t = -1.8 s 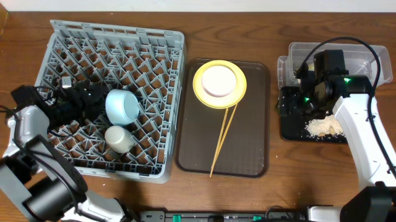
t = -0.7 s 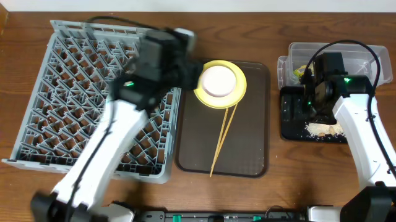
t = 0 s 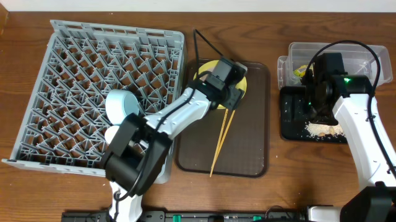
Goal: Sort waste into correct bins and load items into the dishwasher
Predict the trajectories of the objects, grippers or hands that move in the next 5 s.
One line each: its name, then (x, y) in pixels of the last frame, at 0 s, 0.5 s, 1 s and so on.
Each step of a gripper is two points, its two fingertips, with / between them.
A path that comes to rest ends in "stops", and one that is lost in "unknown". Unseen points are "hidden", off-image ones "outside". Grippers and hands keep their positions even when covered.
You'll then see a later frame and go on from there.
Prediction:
pale pink bowl: hidden (213, 81) (216, 80) (188, 62) (165, 54) (155, 61) (149, 65) (143, 71) (140, 77) stops
left gripper: (228, 83)/(236, 102) (226, 86)/(232, 97) (229, 85)/(235, 95) (199, 61)/(199, 69) (172, 47)/(168, 53) (156, 49)/(153, 53) (147, 51)/(144, 56) (134, 51)/(130, 67) (121, 44)/(115, 67) (157, 60)/(154, 79) (213, 103)/(221, 116)

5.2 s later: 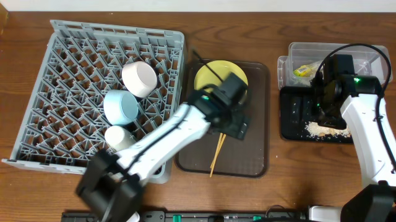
pair of wooden chopsticks: (222, 138) (222, 138) (222, 138) (223, 139) (225, 139) (226, 139) (187, 120) (180, 111) (173, 101) (168, 100) (167, 102)
left gripper: (231, 121)/(246, 132) (226, 127)/(242, 138) (222, 133)/(238, 144) (223, 135)/(233, 143) (223, 137)/(229, 141) (224, 137)/(229, 140) (186, 117)/(191, 120) (178, 108)/(183, 111) (170, 99)/(176, 102) (188, 86)/(188, 97) (220, 87)/(222, 103)

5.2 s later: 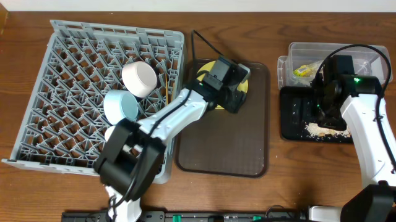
yellow plate: (221, 84) (218, 86) (218, 103) (222, 108) (223, 109) (223, 109) (223, 108) (222, 106) (223, 102) (216, 86) (190, 73)
left gripper: (231, 93)/(239, 107) (225, 102)/(231, 115) (233, 113)/(239, 125) (228, 96)/(225, 113) (226, 91)/(219, 110) (237, 109)/(239, 125) (243, 120)/(250, 132) (242, 119)/(247, 128) (243, 118)/(247, 125) (233, 104)/(237, 109) (204, 78)/(203, 84)
right gripper: (295, 112)/(311, 112) (295, 112)/(311, 112) (295, 112)/(311, 112) (295, 112)/(311, 112) (295, 114)/(311, 114) (307, 116)/(322, 117) (314, 118)/(329, 119) stops

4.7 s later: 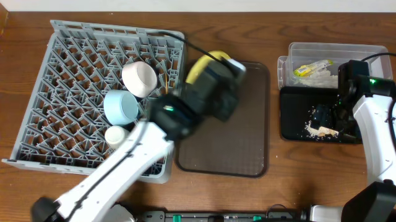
yellow plate: (211, 76) (176, 72) (169, 79) (171, 82) stops
left gripper: (226, 94)/(230, 100) (189, 67)/(186, 74) (175, 65)/(173, 70) (162, 63)/(161, 73) (133, 67)/(140, 94) (138, 96)/(144, 129) (137, 122)/(143, 153) (135, 136)/(141, 163) stops
right gripper: (314, 118)/(329, 119) (314, 118)/(329, 119) (314, 118)/(329, 119) (306, 109)/(322, 110) (279, 93)/(298, 94) (273, 101)/(295, 101) (279, 117)/(303, 118) (289, 130)/(315, 131) (292, 128)/(322, 127) (293, 124)/(330, 121) (290, 124)/(329, 120)

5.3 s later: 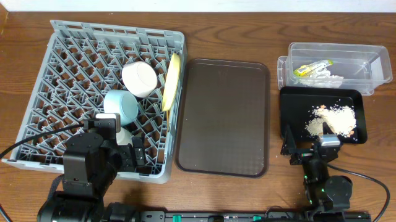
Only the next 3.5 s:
left gripper: (135, 136)/(141, 163) (125, 136)/(139, 154) (116, 136)/(138, 145) (106, 136)/(136, 136) (100, 131)/(138, 127) (103, 129)/(139, 126) stops

